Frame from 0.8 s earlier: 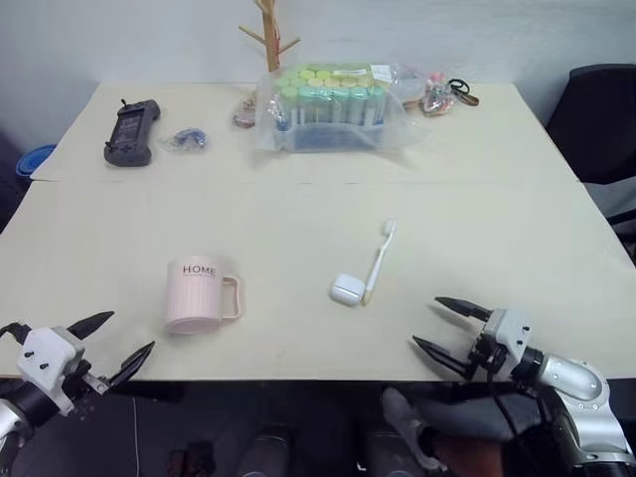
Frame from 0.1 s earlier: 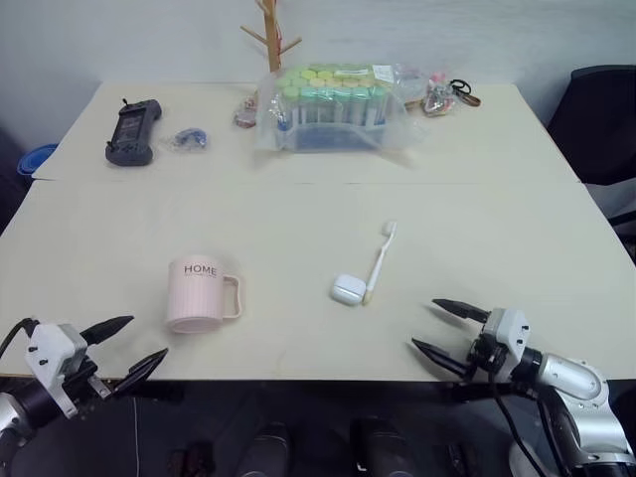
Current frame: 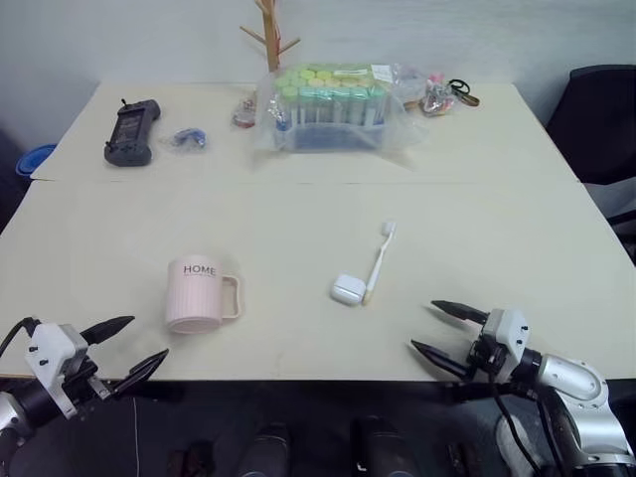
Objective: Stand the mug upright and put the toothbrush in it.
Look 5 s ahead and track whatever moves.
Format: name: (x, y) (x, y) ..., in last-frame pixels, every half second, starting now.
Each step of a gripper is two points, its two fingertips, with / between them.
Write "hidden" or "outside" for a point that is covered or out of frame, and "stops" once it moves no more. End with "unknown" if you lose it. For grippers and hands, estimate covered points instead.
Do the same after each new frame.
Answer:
pink mug: (199, 294) (199, 294) (199, 294) (199, 294) (194, 297) (191, 298) (191, 298) (157, 301) (131, 296) (197, 248) (297, 248)
white earbud case: (348, 289) (348, 289) (345, 292) (435, 280) (499, 275) (506, 282) (506, 282) (506, 282) (506, 282) hidden (512, 285)
left gripper: (135, 317)/(169, 349) (183, 307)/(207, 351) (204, 304)/(225, 352) (218, 290)/(240, 340) (178, 277)/(208, 317) (142, 284)/(182, 306) (208, 281)/(248, 294) (206, 289)/(245, 297) (178, 296)/(204, 303) (235, 260)/(246, 262) (327, 269)/(332, 274)
right gripper: (430, 302)/(410, 340) (372, 277)/(354, 315) (339, 273)/(327, 306) (428, 266)/(414, 288) (490, 250)/(470, 281) (462, 256)/(446, 301) (438, 271)/(425, 317) (425, 277)/(412, 321) (422, 271)/(408, 314) (427, 270)/(410, 313) (459, 275)/(434, 316)

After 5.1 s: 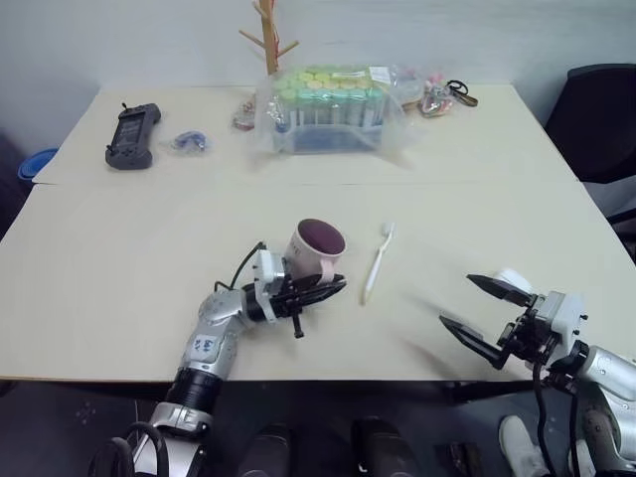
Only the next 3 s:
pink mug: (314, 253) (292, 258) (289, 258) (286, 258) (283, 258) (277, 261) (274, 261)
white toothbrush: (379, 263) (379, 263) (373, 263) (368, 263) (361, 253) (272, 194) (250, 211)
white earbud case: (512, 285) (512, 285) hidden hidden hidden (495, 275) (495, 275)
left gripper: (343, 275)/(347, 282) (262, 283)/(277, 324) (243, 272)/(260, 315) (224, 261)/(242, 307) (208, 251)/(230, 299) (201, 251)/(227, 291) (196, 254)/(225, 291)
right gripper: (466, 276)/(439, 317) (495, 304)/(466, 341) (446, 286)/(426, 311) (397, 268)/(387, 282) (355, 248)/(352, 253) (274, 196)/(267, 206) (253, 185)/(242, 205)

